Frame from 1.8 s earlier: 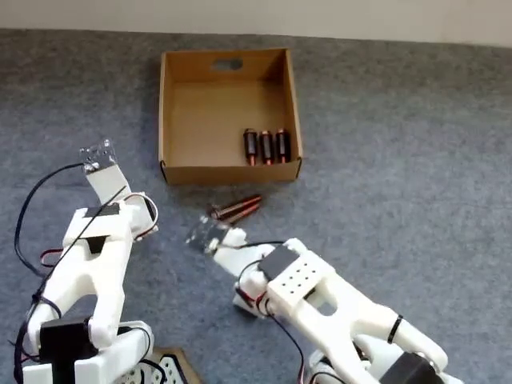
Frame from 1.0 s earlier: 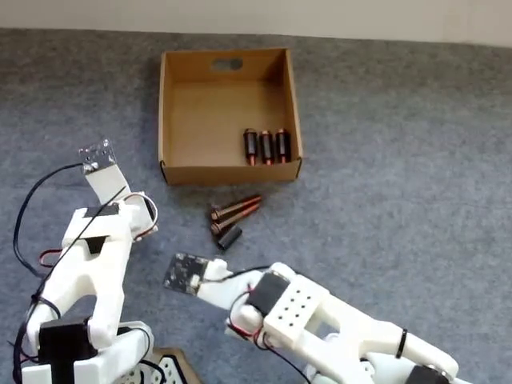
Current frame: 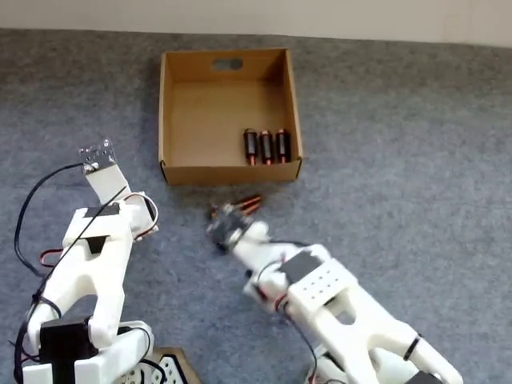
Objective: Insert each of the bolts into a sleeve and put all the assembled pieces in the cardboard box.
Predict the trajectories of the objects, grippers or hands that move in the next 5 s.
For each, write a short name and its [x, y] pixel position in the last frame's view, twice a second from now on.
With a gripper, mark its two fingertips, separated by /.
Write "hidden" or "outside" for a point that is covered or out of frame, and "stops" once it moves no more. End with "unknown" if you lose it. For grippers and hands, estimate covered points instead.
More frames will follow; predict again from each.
left gripper: [130, 238]/[138, 234] [130, 238]/[138, 234] [130, 238]/[138, 234] [130, 238]/[138, 234] [130, 238]/[138, 234] [130, 238]/[138, 234] [130, 238]/[138, 234] [130, 238]/[138, 234] [130, 238]/[138, 234] [130, 238]/[138, 235] [148, 232]/[157, 232]
right gripper: [266, 301]/[276, 288] [292, 279]/[306, 270] [303, 269]/[319, 263] [301, 266]/[320, 259] [301, 264]/[321, 256] [301, 265]/[320, 257] [299, 265]/[317, 258] [301, 265]/[317, 258] [302, 264]/[317, 257] [307, 256]/[322, 251] [309, 259]/[325, 255]

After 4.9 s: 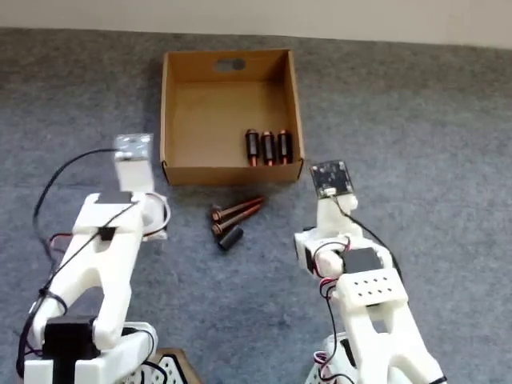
copper bolt: [238, 209] [238, 209] [237, 206] [242, 205] [245, 205] [246, 205] [245, 204] [232, 215] [220, 226] stops
left gripper: [142, 234]/[150, 234] [174, 222]/[189, 225] [187, 214]/[206, 214] [195, 212]/[215, 212] [208, 209]/[228, 209] [208, 211]/[228, 211] [206, 218]/[226, 218] [202, 222]/[221, 220] [199, 224]/[218, 221] [199, 221]/[221, 218] [199, 219]/[223, 217]

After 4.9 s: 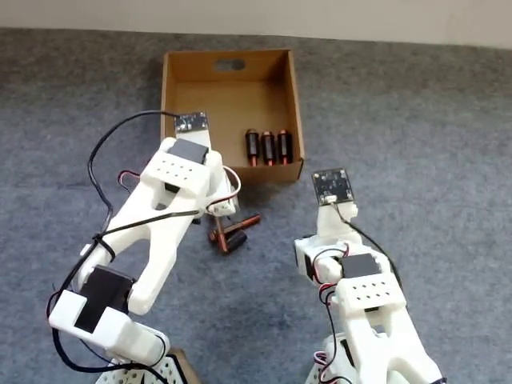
copper bolt: [219, 227] [213, 231] [207, 234] [201, 234] [176, 233] [159, 234] [168, 241] stops
copper bolt: [234, 228] [229, 231] [224, 234] [220, 237] stops
left gripper: [200, 218]/[224, 216] [197, 222]/[217, 220] [195, 225]/[211, 223] [194, 222]/[206, 221] [172, 220]/[184, 221] [157, 219]/[169, 222] [167, 223]/[179, 227] stops

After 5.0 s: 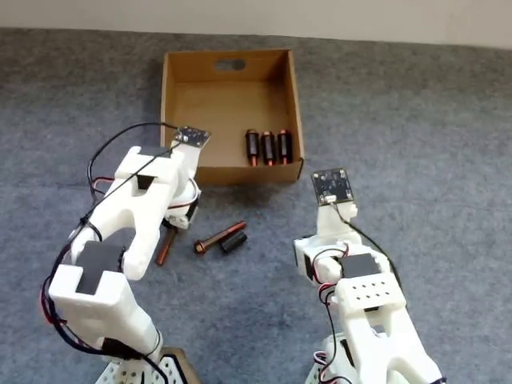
copper bolt: [169, 240] [160, 225] [150, 210] [207, 179] [264, 148] [311, 122] [312, 125] [312, 128] [312, 138] [311, 141] [309, 143]
black sleeve: hidden hidden [313, 211] [317, 201] [322, 191] [326, 182] [318, 186] [310, 190] stops
left gripper: [169, 225]/[181, 230] [158, 208]/[170, 211] [146, 190]/[160, 193] [203, 163]/[219, 166] [259, 136]/[277, 139] [306, 113]/[326, 117] [306, 116]/[326, 120] [306, 119]/[326, 123] [306, 129]/[325, 133] [304, 132]/[324, 136] [303, 133]/[322, 138]
right gripper: [309, 264]/[325, 261] [305, 237]/[324, 234] [302, 210]/[322, 206] [307, 199]/[328, 197] [312, 188]/[334, 187] [316, 179]/[338, 179] [308, 183]/[329, 181] [299, 186]/[320, 183] stops

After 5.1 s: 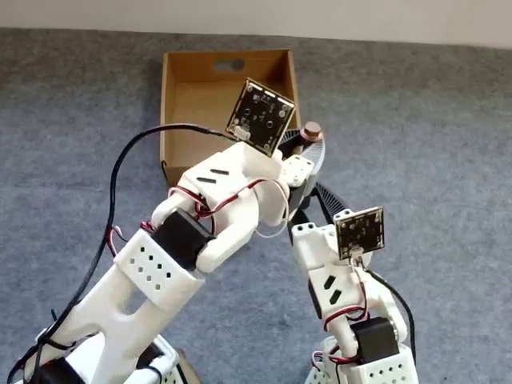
copper bolt: [309, 143] [307, 145] [305, 147] [302, 151] [301, 171] [292, 179] [293, 188] [292, 194] [296, 187] [298, 145] [275, 114]
black sleeve: [306, 191] [306, 191] [306, 191] [305, 192] [304, 193] [296, 194] [295, 196] [293, 199] [297, 191] [298, 150] [275, 115]
left gripper: [302, 134]/[322, 138] [300, 136]/[320, 141] [298, 139]/[318, 143] [295, 143]/[315, 147] [293, 165]/[312, 171] [284, 174]/[304, 178] [281, 177]/[320, 190] [219, 150]/[246, 154] [125, 184]/[141, 186] [115, 210]/[125, 211] [146, 214]/[155, 215]
right gripper: [296, 189]/[317, 185] [296, 189]/[317, 185] [295, 188]/[316, 184] [295, 189]/[315, 186] [294, 191]/[316, 188] [285, 192]/[307, 189] [284, 195]/[306, 191] [282, 195]/[305, 190] [285, 186]/[310, 181] [284, 144]/[310, 140] [263, 111]/[285, 109]

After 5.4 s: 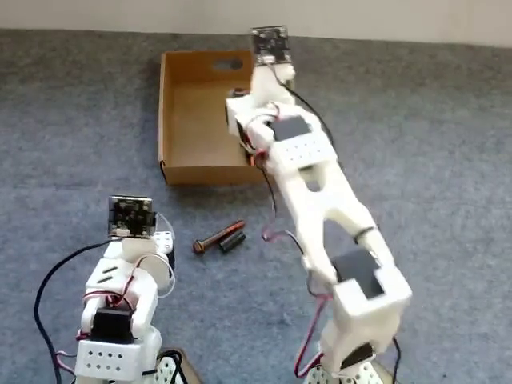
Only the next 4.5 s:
copper bolt: [244, 120] [235, 132] hidden hidden hidden hidden hidden [234, 146] [234, 149] hidden
black sleeve: [243, 116] [235, 129] hidden hidden hidden hidden hidden hidden hidden hidden
left gripper: [152, 214]/[162, 215] [158, 214]/[167, 216] [145, 212]/[154, 213] [132, 209]/[141, 210] [124, 207]/[134, 208] stops
right gripper: [234, 114]/[252, 111] [227, 129]/[244, 126] [227, 137]/[244, 134] [227, 145]/[243, 142] [227, 151]/[243, 147] [227, 151]/[244, 148] [226, 151]/[244, 147] [225, 145]/[243, 141] [221, 144]/[240, 140] [225, 148]/[243, 144]

